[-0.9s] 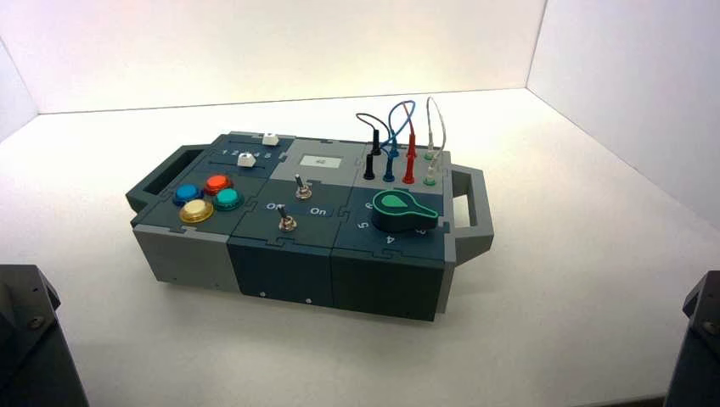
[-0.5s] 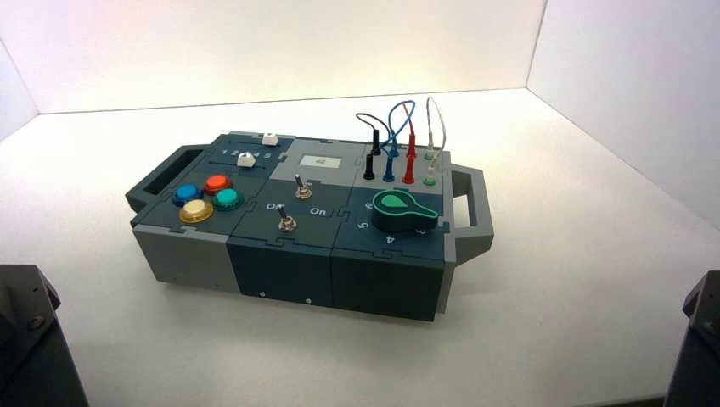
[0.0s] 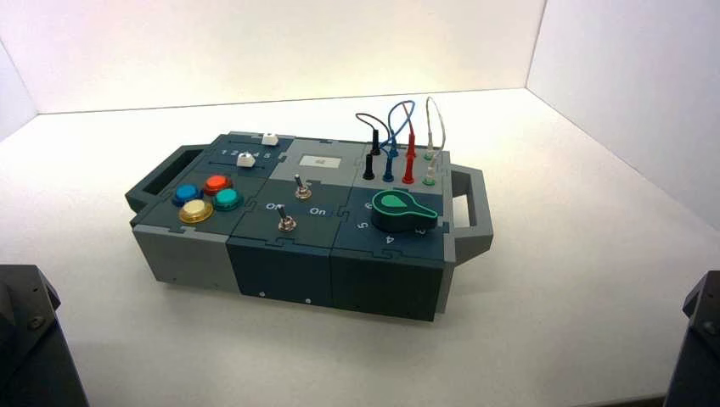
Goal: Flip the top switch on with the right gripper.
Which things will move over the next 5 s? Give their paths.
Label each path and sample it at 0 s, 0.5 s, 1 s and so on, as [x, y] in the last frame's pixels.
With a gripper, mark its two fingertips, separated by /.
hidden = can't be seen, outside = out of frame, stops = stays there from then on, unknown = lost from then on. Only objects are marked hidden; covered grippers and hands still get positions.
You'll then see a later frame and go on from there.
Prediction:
robot's left gripper: outside outside [58, 37]/[129, 37] [80, 100]/[144, 102] [108, 143]/[163, 147] [128, 186]/[180, 191] [144, 184]/[169, 187] stops
robot's right gripper: outside outside outside outside outside outside/[395, 0] [300, 65]/[354, 71] [285, 127]/[337, 123] [265, 169]/[316, 157] [268, 176]/[300, 166] [276, 172]/[276, 172]

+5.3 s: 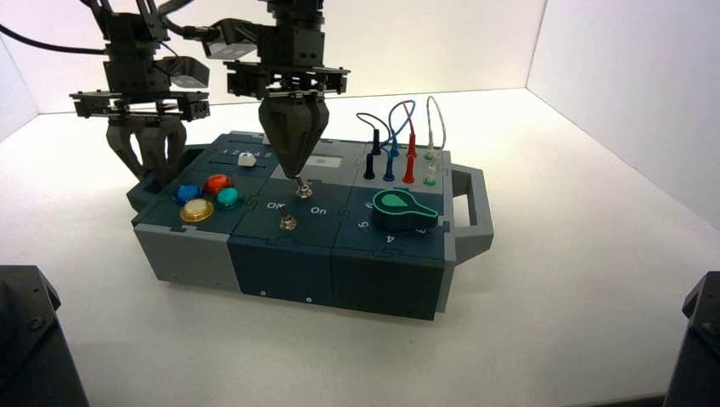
robot's right gripper: [291, 175]/[292, 175] [307, 184]/[307, 184] [288, 163]/[289, 163] [287, 172]/[287, 172] [290, 179]/[291, 179] [289, 184]/[289, 184] [283, 178]/[283, 178] [286, 180]/[287, 180] [289, 184]/[289, 184] [280, 173]/[280, 173] [285, 178]/[286, 178]

